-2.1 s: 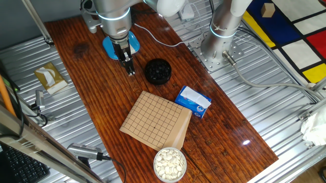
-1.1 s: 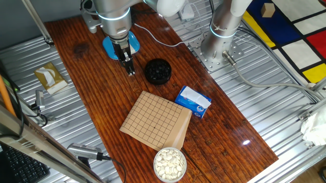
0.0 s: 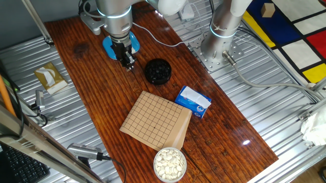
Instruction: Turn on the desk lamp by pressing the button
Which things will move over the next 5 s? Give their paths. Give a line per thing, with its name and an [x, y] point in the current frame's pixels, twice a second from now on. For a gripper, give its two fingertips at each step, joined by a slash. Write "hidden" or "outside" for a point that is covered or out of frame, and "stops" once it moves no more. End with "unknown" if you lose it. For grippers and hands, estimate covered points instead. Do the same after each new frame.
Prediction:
gripper: [128, 70]/[123, 65] [126, 67]/[126, 67] [126, 67]/[126, 67] [126, 67]/[126, 67] [125, 66]/[125, 66] [125, 53]/[125, 53] [124, 48]/[124, 48] [124, 47]/[124, 47] [129, 49]/[129, 49] stops

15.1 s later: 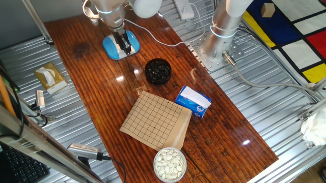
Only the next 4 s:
gripper: [128, 54]/[124, 49] [128, 53]/[124, 48] [129, 52]/[125, 47] [130, 51]/[126, 46] [130, 51]/[126, 45] [129, 49]/[127, 46] stops

